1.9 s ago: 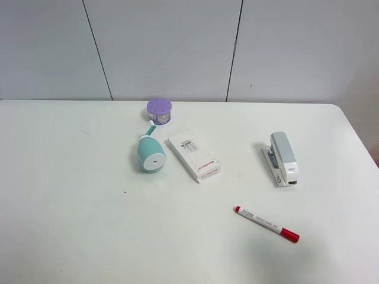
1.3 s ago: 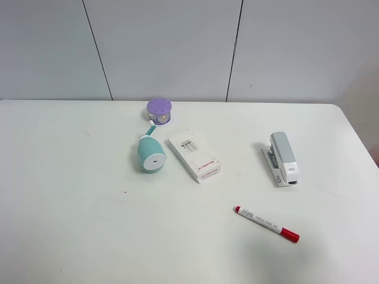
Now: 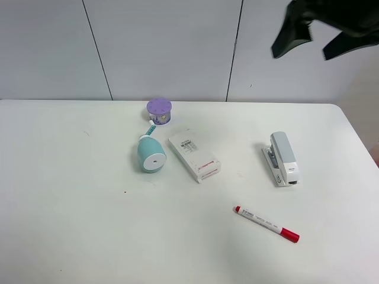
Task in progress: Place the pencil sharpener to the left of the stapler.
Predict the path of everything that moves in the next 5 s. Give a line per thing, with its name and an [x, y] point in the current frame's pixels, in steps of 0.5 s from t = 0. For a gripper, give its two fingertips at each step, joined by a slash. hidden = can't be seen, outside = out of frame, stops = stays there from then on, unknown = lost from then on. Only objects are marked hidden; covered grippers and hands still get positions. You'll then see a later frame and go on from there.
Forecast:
teal pencil sharpener: [151, 152] [151, 152] [151, 152] [151, 152] [151, 152] [152, 153] [153, 154] [151, 150] [138, 116] [152, 104] [211, 103]
black robot gripper: [275, 58]/[326, 60] [161, 121]/[211, 114] [143, 139]/[191, 130] [132, 147]/[178, 140] [129, 154]/[172, 147] [131, 157]/[170, 149] [136, 159]/[169, 150] [137, 156]/[166, 146] [121, 120]/[155, 110] [135, 109]/[168, 98] [196, 108]/[228, 97]

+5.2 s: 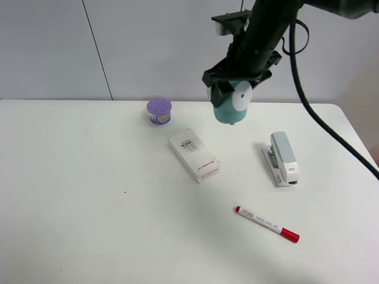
teal pencil sharpener: [230, 102] [255, 137] [250, 145] [236, 144] [242, 158] [243, 156] [243, 153] [242, 152] [244, 153] stops
black robot gripper: [216, 107]/[248, 96] [241, 143]/[271, 132] [237, 152]/[265, 141] [225, 151]/[250, 141] [233, 166]/[255, 155] [234, 164]/[256, 153] [235, 162]/[256, 151] [232, 163]/[257, 150] [230, 165]/[261, 149] [233, 160]/[270, 143] [263, 130]/[304, 112]

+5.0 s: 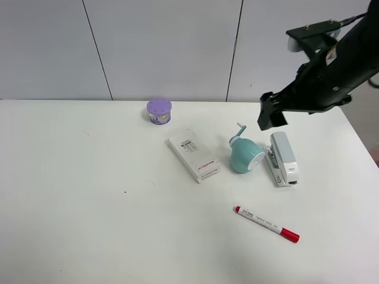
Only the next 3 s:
black robot gripper: [263, 130]/[304, 112] [345, 95]/[376, 81] outside outside outside outside outside

